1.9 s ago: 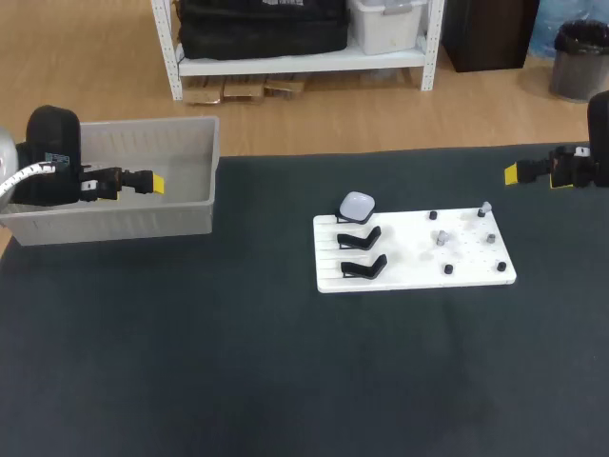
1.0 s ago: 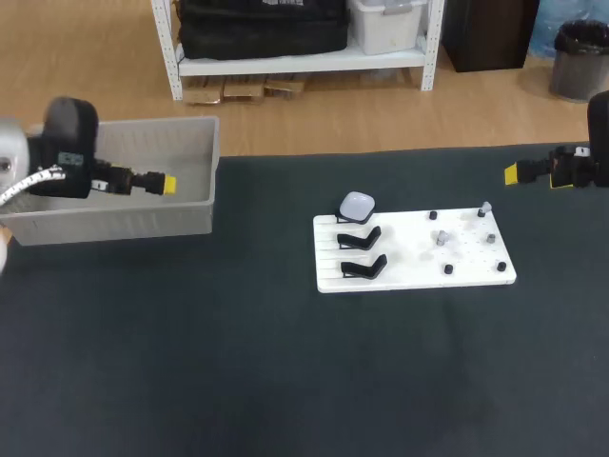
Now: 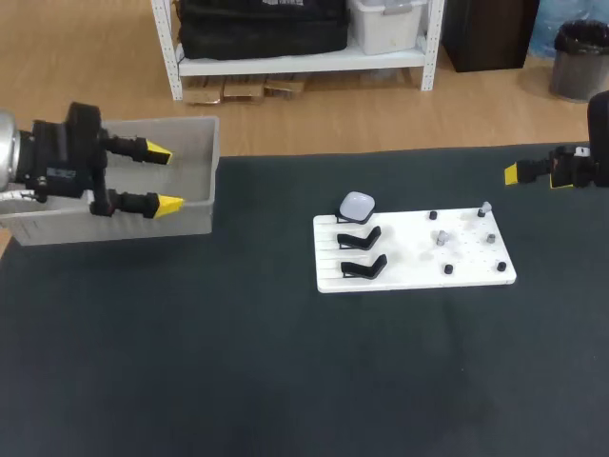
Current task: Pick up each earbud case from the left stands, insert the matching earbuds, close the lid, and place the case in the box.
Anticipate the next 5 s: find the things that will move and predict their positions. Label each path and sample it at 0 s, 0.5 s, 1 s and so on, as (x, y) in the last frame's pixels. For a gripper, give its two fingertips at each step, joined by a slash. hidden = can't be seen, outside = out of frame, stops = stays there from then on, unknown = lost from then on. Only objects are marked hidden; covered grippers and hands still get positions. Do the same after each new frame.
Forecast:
lavender earbud case: (357, 206) (357, 206) (357, 206) (357, 206) (357, 206) (357, 206) (357, 206) (357, 206) (358, 205) (357, 201) (356, 187)
robot's left gripper: (170, 159)/(179, 201) (227, 170)/(240, 212) (279, 173)/(287, 213) (315, 182)/(323, 219) (322, 183)/(331, 218) (337, 188)/(346, 221) (349, 190)/(356, 221) (356, 198)/(360, 222) (359, 205)/(361, 218) (359, 207)/(361, 215) (356, 187)/(357, 196)
robot's right gripper: (510, 179)/(553, 182) (510, 179)/(553, 182) (510, 179)/(553, 182) (510, 179)/(553, 182) (510, 179)/(553, 182) (510, 179)/(553, 182) (510, 179)/(553, 182) (510, 179)/(553, 182) (510, 179)/(553, 183) (510, 179)/(553, 183) (502, 188)/(544, 190)

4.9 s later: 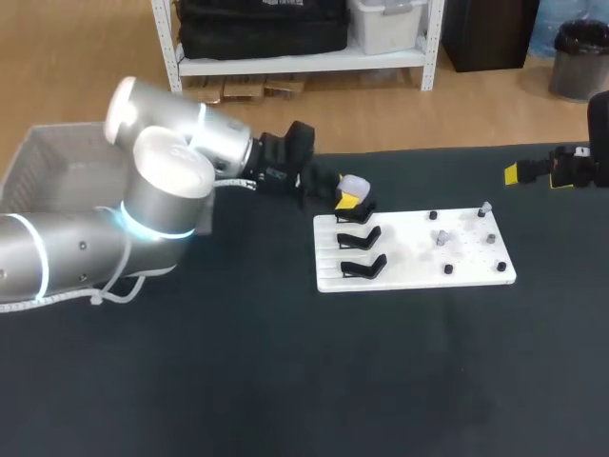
lavender earbud case: (353, 189) (368, 183) (378, 181) (380, 184) (380, 186) (377, 181) (369, 167) (376, 157) stops
robot's left gripper: (355, 192)/(356, 201) (367, 181)/(368, 191) (383, 181)/(384, 193) (383, 188)/(383, 199) (384, 189)/(384, 200) (381, 186)/(382, 197) (375, 169)/(377, 180) (382, 161)/(385, 170) stops
robot's right gripper: (510, 180)/(553, 183) (449, 199)/(490, 196) (405, 209)/(445, 203) (396, 202)/(435, 198) (397, 198)/(437, 194) (409, 184)/(449, 179) (457, 195)/(500, 180) (478, 206)/(525, 185) (476, 208)/(525, 185) (476, 221)/(523, 197) (482, 213)/(504, 203)

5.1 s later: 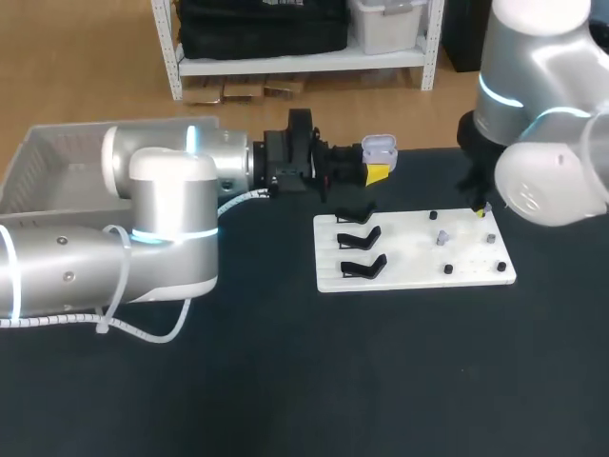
lavender earbud: (485, 208) (485, 208) (485, 208) (485, 208) (487, 208) (492, 197) (497, 187) (493, 177) (456, 169) (441, 159) (425, 149)
robot's right gripper: (482, 214)/(504, 203) (482, 217)/(502, 209) (481, 214)/(498, 208) (484, 214)/(499, 209) (485, 214)/(494, 211) (491, 195)/(500, 193) (492, 183)/(502, 180) (491, 183)/(502, 182) (454, 173)/(465, 176) (425, 153)/(436, 157) (425, 153)/(435, 157)

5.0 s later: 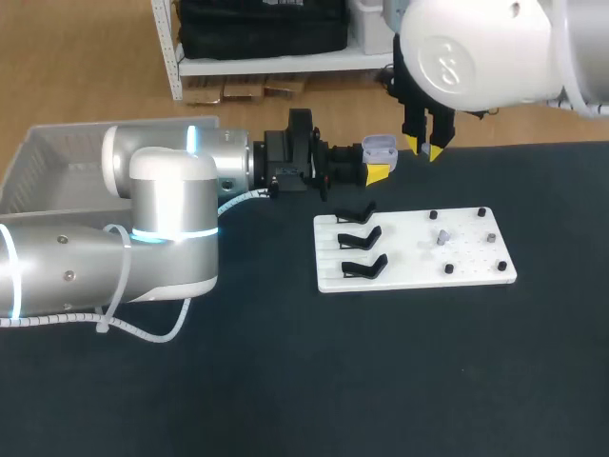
lavender earbud: (425, 149) (411, 148) (397, 146) (383, 145) (383, 147) stops
robot's right gripper: (425, 153)/(435, 157) (397, 141)/(407, 145) (386, 144)/(396, 146) (384, 148)/(394, 150) (384, 150)/(394, 153) (386, 152)/(395, 155) (387, 150)/(398, 153) (384, 148)/(401, 152) (365, 133)/(412, 143) (395, 156)/(459, 172) (411, 158)/(473, 181)

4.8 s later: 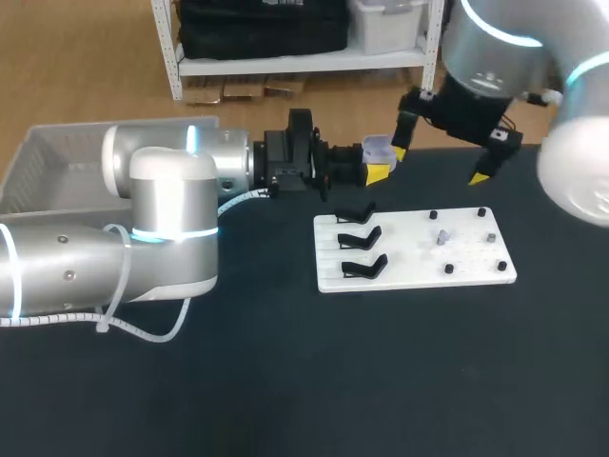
lavender earbud: (442, 236) (442, 236) (442, 236) (442, 236) (442, 236) (442, 236) (442, 236) (443, 236) (445, 232) (445, 208) (423, 169)
robot's right gripper: (408, 158)/(472, 179) (419, 183)/(481, 204) (434, 230)/(492, 248) (428, 238)/(466, 250) (430, 239)/(457, 248) (436, 238)/(456, 245) (437, 241)/(453, 246) (440, 242)/(451, 245) (442, 238)/(452, 241) (444, 215)/(455, 217) (412, 164)/(423, 164)

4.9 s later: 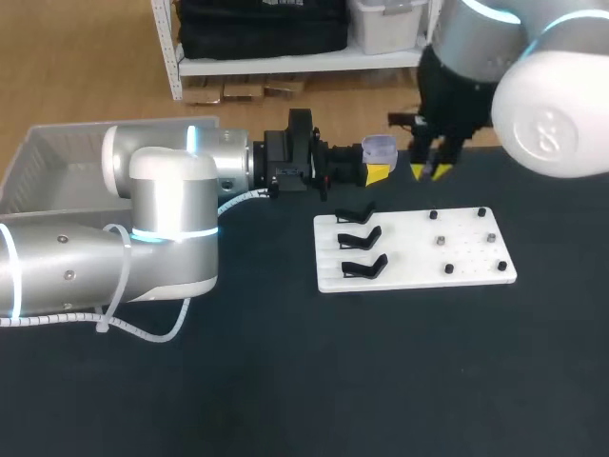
lavender earbud: (427, 171) (407, 159) (387, 146) (380, 146) (377, 148) stops
robot's right gripper: (421, 173)/(432, 173) (389, 150)/(400, 148) (379, 144)/(389, 142) (377, 148)/(387, 146) (372, 151)/(382, 148) (372, 154)/(382, 151) (370, 155)/(384, 151) (364, 149)/(385, 141) (367, 111)/(389, 111) (377, 134)/(398, 133) (379, 131)/(402, 131)

